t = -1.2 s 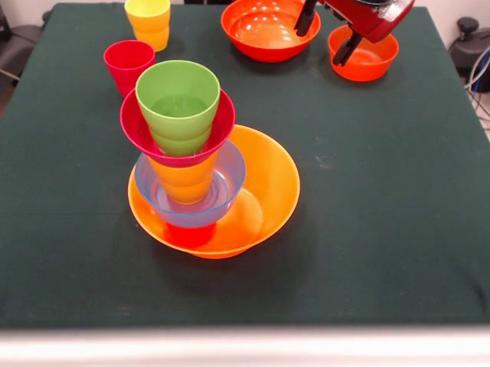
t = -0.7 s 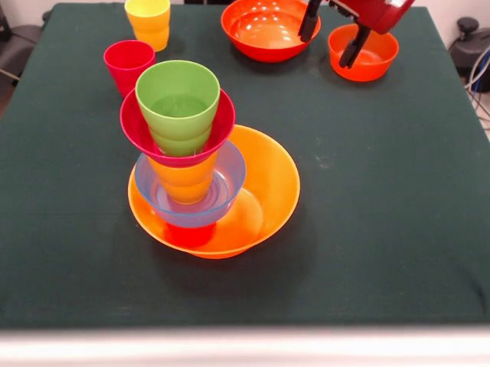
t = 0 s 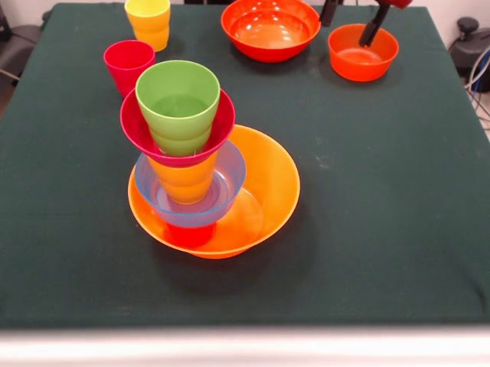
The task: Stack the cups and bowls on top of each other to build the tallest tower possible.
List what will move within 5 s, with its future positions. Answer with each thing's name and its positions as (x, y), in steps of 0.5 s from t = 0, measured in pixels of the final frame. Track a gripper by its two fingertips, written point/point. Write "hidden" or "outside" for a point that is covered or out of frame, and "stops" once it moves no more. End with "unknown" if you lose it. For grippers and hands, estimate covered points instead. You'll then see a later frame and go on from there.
gripper: (360, 45)/(331, 30) (363, 36)/(336, 22) (363, 47)/(338, 34) (361, 56)/(337, 43) (366, 52)/(344, 39) (377, 51)/(356, 37) (377, 55)/(356, 41) (382, 56)/(361, 41) (397, 59)/(376, 44) (397, 64)/(377, 49) (382, 69)/(363, 54)

